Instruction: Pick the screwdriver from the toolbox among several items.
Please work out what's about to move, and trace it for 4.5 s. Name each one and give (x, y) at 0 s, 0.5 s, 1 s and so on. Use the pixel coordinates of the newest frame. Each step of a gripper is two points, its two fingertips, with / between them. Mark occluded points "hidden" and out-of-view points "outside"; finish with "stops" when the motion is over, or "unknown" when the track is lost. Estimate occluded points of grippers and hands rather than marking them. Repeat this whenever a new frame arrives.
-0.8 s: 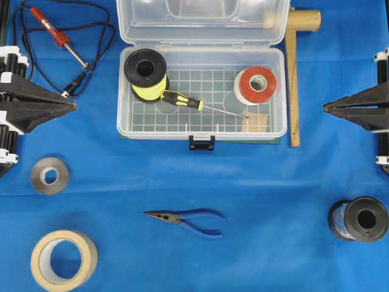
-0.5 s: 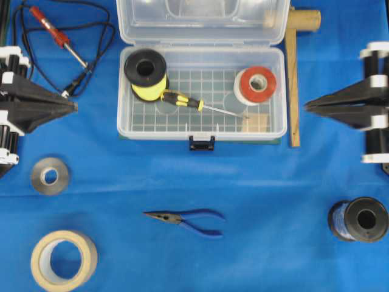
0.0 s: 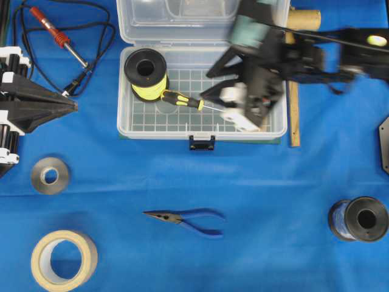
yellow and black screwdriver: (198, 104) (198, 104) (202, 100) (205, 95) (204, 108) (192, 164) (186, 192) stops
robot's left gripper: (71, 106)/(70, 110) (70, 105)/(70, 110) (70, 105)/(69, 109) (70, 104)/(70, 108) (71, 99)/(70, 103) (71, 99)/(71, 104) (72, 101)/(72, 105) (69, 100)/(69, 104) (63, 100)/(63, 105) unknown
robot's right gripper: (204, 100)/(215, 75) (185, 106)/(205, 80) (175, 114)/(192, 93) (181, 108)/(190, 97) (191, 102)/(202, 89) (166, 196)/(173, 181) (169, 198)/(175, 184) (169, 196)/(183, 163) (247, 170)/(258, 128) unknown

